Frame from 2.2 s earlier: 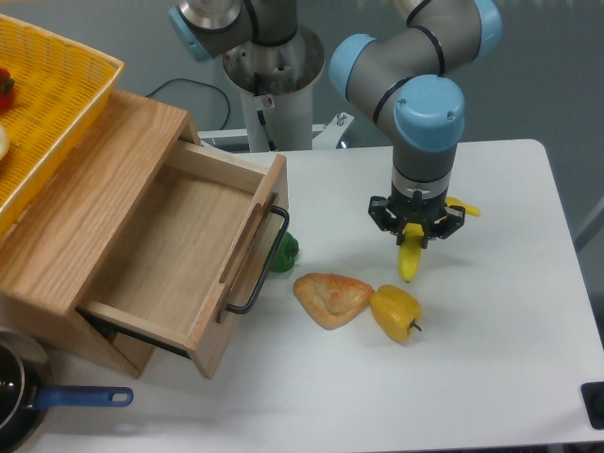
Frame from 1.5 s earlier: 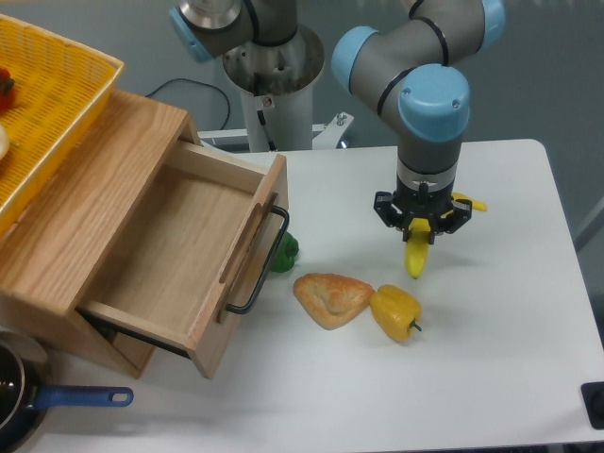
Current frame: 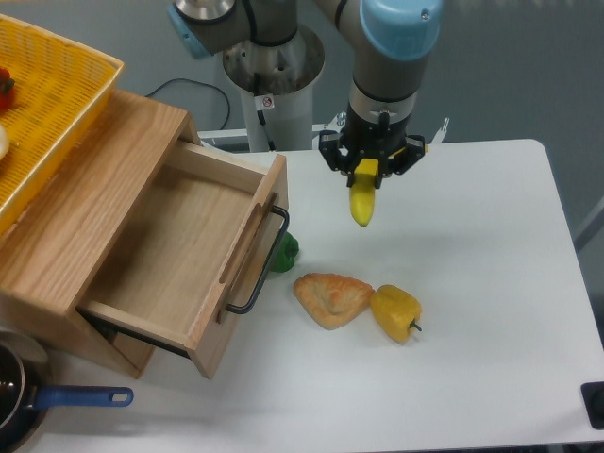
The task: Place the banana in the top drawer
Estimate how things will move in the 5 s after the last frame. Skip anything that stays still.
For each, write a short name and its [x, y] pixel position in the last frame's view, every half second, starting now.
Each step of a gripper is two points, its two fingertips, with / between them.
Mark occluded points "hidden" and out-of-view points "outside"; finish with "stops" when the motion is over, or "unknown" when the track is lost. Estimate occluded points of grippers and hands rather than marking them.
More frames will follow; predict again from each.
yellow banana: [377, 171] [352, 159] [329, 149] [308, 140] [288, 130] [267, 142] [247, 159] [234, 169] [224, 179] [215, 185] [210, 190]
gripper: [368, 182]/[362, 182] [349, 165]/[343, 165] [316, 155]/[310, 155] [296, 137]/[290, 137] [279, 139]/[272, 139] [260, 162]/[254, 162] [238, 182]/[231, 182] [229, 184]/[222, 185] [215, 195]/[208, 195] [207, 199]/[200, 200] [207, 202]/[200, 202]

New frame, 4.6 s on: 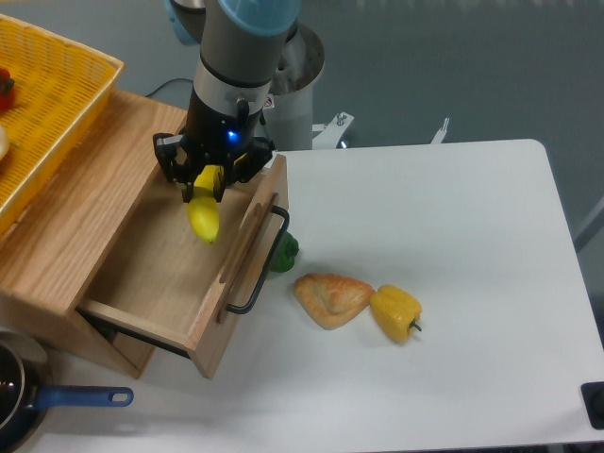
yellow banana: [213, 186] [210, 191] [206, 198] [203, 205] [204, 212] [204, 217] [205, 222] [204, 227] [200, 231] [197, 233] [194, 235]
gripper: [207, 200]/[200, 200] [205, 203]/[199, 203] [201, 210]/[194, 210] [197, 214]/[190, 214] [199, 222]/[192, 222] [200, 229]/[193, 229] [201, 232]/[194, 233] [201, 237]/[194, 238] [195, 244]/[188, 245] [192, 246]/[185, 246] [190, 247]/[183, 248]

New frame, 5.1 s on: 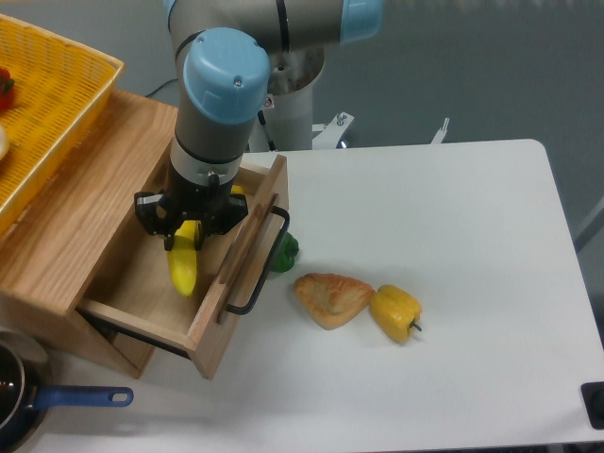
yellow banana: [193, 235] [193, 236] [191, 237] [188, 238] [187, 238] [187, 239] [184, 240] [182, 241] [162, 265] [153, 280] [154, 279]
gripper: [190, 248]/[183, 248] [190, 248]/[183, 249] [188, 249]/[180, 250] [186, 250]/[176, 250] [186, 249]/[175, 249] [192, 250]/[168, 250] [191, 251]/[166, 252] [189, 253]/[163, 253] stops

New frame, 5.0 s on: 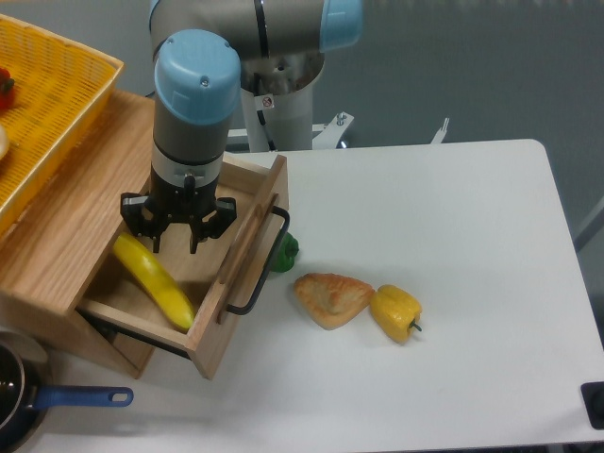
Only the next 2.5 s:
gripper: [196, 250]/[160, 250] [198, 245]/[161, 245] [206, 243]/[168, 243] [228, 231]/[189, 231] [261, 217]/[220, 218] [321, 185]/[254, 188]

